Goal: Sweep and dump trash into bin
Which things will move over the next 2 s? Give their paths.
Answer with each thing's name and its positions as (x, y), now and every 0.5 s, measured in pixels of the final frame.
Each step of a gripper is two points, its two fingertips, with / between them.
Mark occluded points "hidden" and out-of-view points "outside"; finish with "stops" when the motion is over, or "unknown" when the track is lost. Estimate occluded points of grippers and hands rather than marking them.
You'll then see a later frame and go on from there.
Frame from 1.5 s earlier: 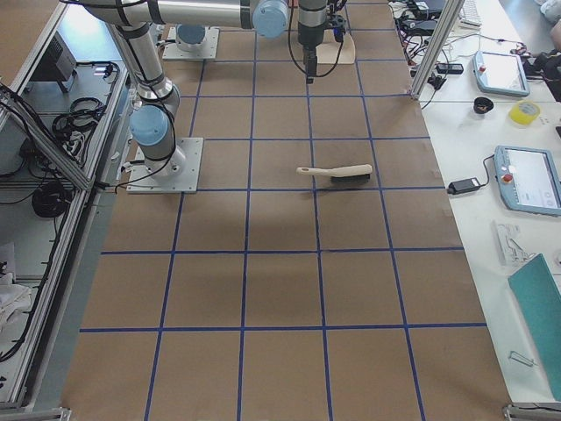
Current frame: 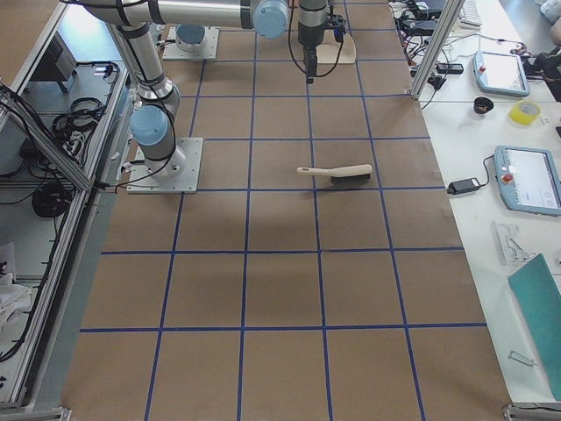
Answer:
robot's left gripper: outside outside outside outside outside/(327, 6)

